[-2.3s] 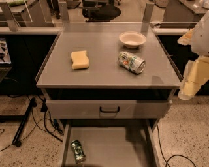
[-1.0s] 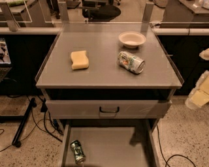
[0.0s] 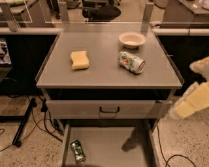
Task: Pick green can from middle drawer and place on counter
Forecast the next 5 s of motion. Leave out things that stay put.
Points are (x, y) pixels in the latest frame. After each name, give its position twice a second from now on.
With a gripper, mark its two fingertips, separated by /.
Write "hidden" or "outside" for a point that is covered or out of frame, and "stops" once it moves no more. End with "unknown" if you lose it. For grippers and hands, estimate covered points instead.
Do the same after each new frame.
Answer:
robot gripper: (173, 115)/(190, 66) (151, 126)/(171, 88) (129, 138)/(151, 111) (112, 148)/(133, 130) (105, 155)/(120, 144) (97, 161)/(108, 153) (92, 162)/(104, 154) (91, 162)/(102, 155) (86, 156)/(93, 153) (84, 154)/(91, 153) (83, 152)/(89, 153)

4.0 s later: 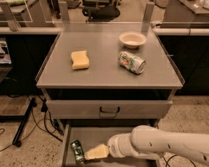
robot gripper: (86, 156)/(93, 153) (84, 154)/(91, 153) (83, 152)/(89, 153) (82, 151)/(88, 152) (83, 150)/(89, 151) (83, 148)/(89, 150) (82, 150)/(88, 151) (76, 154)/(82, 154) (69, 157)/(77, 157) (66, 157)/(75, 157) (66, 157)/(74, 157)

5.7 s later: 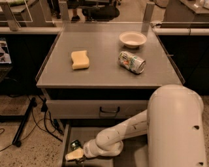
crushed green can: (78, 152) (78, 152) (78, 152) (78, 151) (78, 151) (80, 151) (88, 148) (96, 145) (95, 144) (98, 142) (110, 137)
robot gripper: (66, 158)/(75, 156) (68, 157)/(76, 156) (73, 156)/(77, 154) (74, 155)/(77, 154) (74, 155)/(77, 154) (77, 154)/(80, 152) (87, 151)/(89, 147) (94, 149)/(97, 144) (93, 148)/(97, 143) (97, 146)/(101, 140) (109, 142)/(114, 135)

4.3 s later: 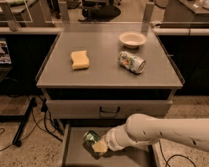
crushed green can: (94, 144) (106, 138) (118, 133) (128, 126) (134, 123) (137, 122) (131, 106) (124, 85) (123, 72) (125, 67) (125, 60)
robot gripper: (93, 147)/(97, 142) (105, 143)/(110, 137) (117, 139)/(123, 131) (127, 134)/(134, 124) (133, 131)/(141, 122) (136, 129)/(144, 121) (130, 115)/(139, 105) (123, 95)/(133, 83) (121, 82)/(132, 70) (122, 76)/(133, 65) (123, 69)/(133, 60)

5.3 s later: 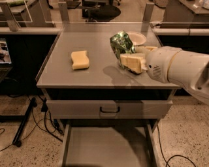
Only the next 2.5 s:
crushed green can: (123, 51) (119, 47) (116, 46) (113, 47) stops
robot gripper: (121, 59)/(131, 51) (116, 53)/(125, 47) (112, 52)/(121, 46) (110, 52)/(118, 47) stops

